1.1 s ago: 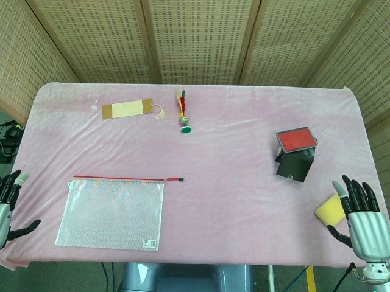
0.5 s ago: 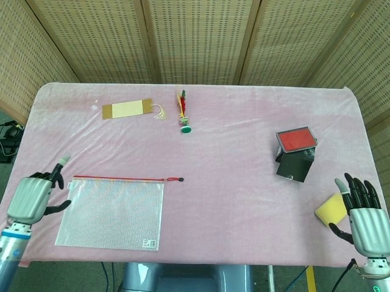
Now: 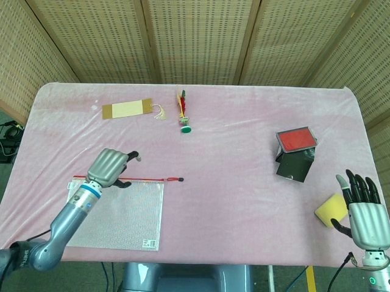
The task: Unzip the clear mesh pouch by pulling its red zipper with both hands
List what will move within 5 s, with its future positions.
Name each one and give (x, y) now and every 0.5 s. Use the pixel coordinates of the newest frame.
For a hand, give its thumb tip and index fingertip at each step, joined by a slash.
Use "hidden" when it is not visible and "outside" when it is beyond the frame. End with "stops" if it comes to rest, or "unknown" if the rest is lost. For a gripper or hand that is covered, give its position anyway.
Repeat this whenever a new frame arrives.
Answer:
clear mesh zipper pouch: (113, 213) (113, 213) (113, 213) (113, 213) (113, 213) (113, 213) (115, 212) (126, 205) (148, 192) (162, 187) (170, 186)
left robot hand: (130, 184)/(140, 160) (165, 181)/(172, 169) (178, 184)/(182, 177) (175, 182)/(179, 175) (174, 182)/(177, 176) (174, 181)/(176, 177) (174, 177)/(177, 175) (175, 165)/(177, 162) (188, 155)/(191, 153) (203, 152)/(205, 150) (211, 152)/(214, 150)
right robot hand: (332, 220)/(338, 176) (333, 217)/(340, 173) (338, 216)/(346, 172) (339, 216)/(347, 172) (339, 216)/(348, 172) (339, 216)/(348, 172) (338, 216)/(346, 171) (325, 212)/(331, 168) (277, 200)/(273, 162) (241, 188)/(238, 159) (216, 179)/(216, 155)

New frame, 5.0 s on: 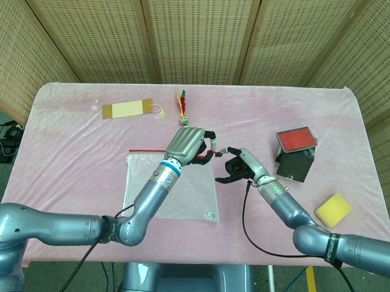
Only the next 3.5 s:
clear mesh zipper pouch: (170, 186) (174, 185) (175, 184) (180, 183) (192, 178) (203, 169) (210, 162) (211, 162)
left robot hand: (211, 152)/(214, 150) (214, 152)/(217, 150) (213, 153)/(216, 151) (201, 151)/(204, 148) (183, 147)/(185, 144) (158, 141)/(159, 137) (137, 138)/(137, 134) (136, 139)/(135, 135)
right robot hand: (216, 179)/(216, 155) (207, 176)/(213, 155) (210, 165)/(212, 161) (211, 163)/(214, 158) (218, 153)/(221, 148) (235, 141)/(239, 137) (251, 138)/(255, 133) (251, 140)/(255, 135)

